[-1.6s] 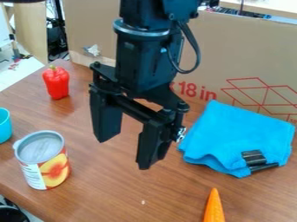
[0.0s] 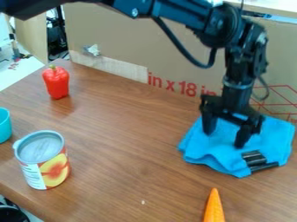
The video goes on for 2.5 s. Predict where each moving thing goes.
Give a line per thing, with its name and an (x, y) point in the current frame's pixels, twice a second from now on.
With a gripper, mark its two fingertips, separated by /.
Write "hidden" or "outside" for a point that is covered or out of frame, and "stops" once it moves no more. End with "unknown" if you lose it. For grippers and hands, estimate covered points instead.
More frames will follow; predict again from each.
blue cloth with black clip: (237, 139) (232, 138) (189, 123) (131, 103) (108, 97) (109, 97)
black robot gripper: (209, 133)/(238, 147) (204, 136)/(230, 148) (163, 121)/(185, 131) (109, 102)/(129, 109) (86, 91)/(105, 98) (86, 79)/(106, 85)

